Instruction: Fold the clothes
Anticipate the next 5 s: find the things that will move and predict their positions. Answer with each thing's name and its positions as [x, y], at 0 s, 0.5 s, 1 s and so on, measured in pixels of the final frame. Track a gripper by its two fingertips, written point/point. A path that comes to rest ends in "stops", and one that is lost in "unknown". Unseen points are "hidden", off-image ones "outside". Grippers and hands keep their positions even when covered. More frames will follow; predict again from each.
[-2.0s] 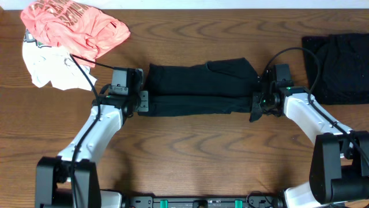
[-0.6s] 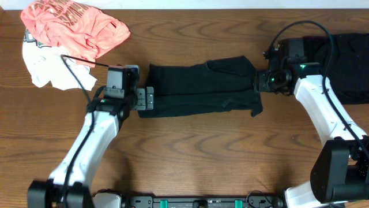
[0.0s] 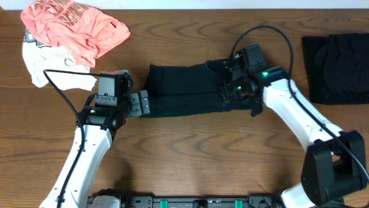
robot's right gripper: [220, 93]/[233, 91] [217, 102]/[227, 101] [216, 104]/[224, 104] [220, 103]/[220, 103] [224, 85]/[224, 85] [218, 88]/[242, 86] [238, 95]/[262, 94] [244, 98]/[256, 101] [246, 96]/[247, 96] [253, 85]/[253, 85] [251, 76]/[275, 87]

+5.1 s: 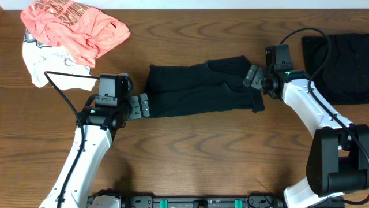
robot's left gripper: [118, 106]/[146, 103] [128, 106]/[154, 107] [140, 103]/[151, 104] [145, 103]/[151, 103] [147, 105]/[150, 105] [151, 100]/[152, 100] [155, 68]/[156, 68] [138, 91]/[154, 91] [149, 102]/[156, 102] [158, 106]/[163, 107] [151, 103]/[156, 104]
robot's right gripper: [250, 78]/[274, 88] [240, 88]/[264, 95] [240, 90]/[264, 95] [239, 90]/[264, 95] [240, 90]/[264, 95] [240, 90]/[264, 95] [240, 90]/[264, 95] [240, 92]/[265, 97] [245, 98]/[247, 98] [239, 97]/[239, 97] [248, 100]/[248, 100]

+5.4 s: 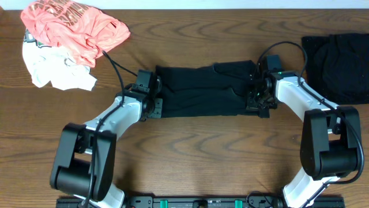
dark green shirt: [209, 91] [209, 98] [208, 110] stops
robot's left gripper: [150, 109]/[154, 110] [150, 117]/[154, 118] [152, 143]/[157, 143] [153, 133]/[158, 134] [153, 94]/[165, 95] [155, 89]/[167, 90] [157, 94]/[167, 96] [158, 93]/[163, 95] [158, 94]/[162, 95] [156, 95]/[163, 97] [161, 95]/[161, 95]
robot's right gripper: [252, 107]/[252, 107] [251, 116]/[251, 116] [248, 123]/[248, 123] [250, 107]/[251, 107] [243, 82]/[257, 80] [236, 89]/[250, 86] [237, 85]/[249, 82] stops

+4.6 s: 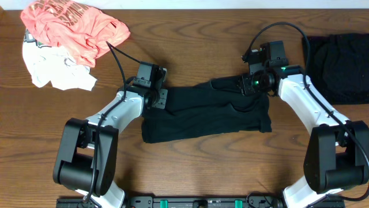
robot's left gripper: [156, 95]/[163, 97] [161, 95]/[161, 95] [161, 95]/[161, 95] [161, 94]/[161, 94] [161, 93]/[162, 93] [157, 86]/[158, 87] [152, 83]/[152, 83] [141, 78]/[141, 78] [139, 89]/[140, 89] [137, 102]/[139, 102] [128, 107]/[143, 109]
robot's right gripper: [237, 85]/[249, 82] [238, 83]/[247, 81] [236, 87]/[246, 84] [237, 85]/[246, 83] [245, 84]/[245, 84] [249, 85]/[249, 85] [257, 81]/[257, 81] [261, 89]/[261, 89] [266, 100]/[266, 100] [267, 109]/[267, 109] [264, 112]/[273, 113]

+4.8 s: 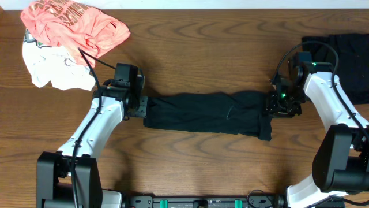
dark green shirt: [212, 113] [212, 113] [212, 113] [212, 113] [212, 114] [213, 114] [199, 113] [193, 113] stops
robot's left gripper: [129, 107]/[144, 109] [115, 107]/[131, 107] [128, 86]/[143, 85] [148, 83]/[157, 83] [150, 108]/[154, 108] [149, 112]/[154, 112] [134, 109]/[138, 108] [126, 110]/[136, 107] [120, 106]/[139, 101] [113, 107]/[136, 100] [117, 113]/[138, 105]
robot's right gripper: [264, 114]/[273, 115] [264, 106]/[272, 107] [252, 95]/[252, 95] [238, 96]/[238, 96] [238, 96]/[238, 96] [238, 95]/[238, 95] [242, 101]/[242, 101] [245, 103]/[247, 103] [247, 103]/[251, 103] [247, 105]/[252, 105] [247, 102]/[254, 102]

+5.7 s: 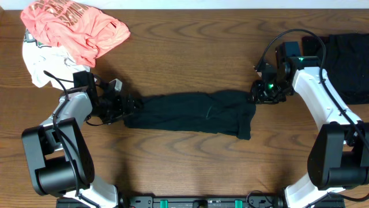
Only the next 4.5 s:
robot's left gripper: [127, 113]/[142, 107] [140, 114]/[147, 112] [132, 115]/[133, 115] [130, 107]/[130, 106] [159, 108]/[160, 108] [163, 110]/[174, 114] [165, 107]/[188, 115] [174, 101]/[196, 110] [164, 99]/[185, 102] [153, 102]/[174, 104]

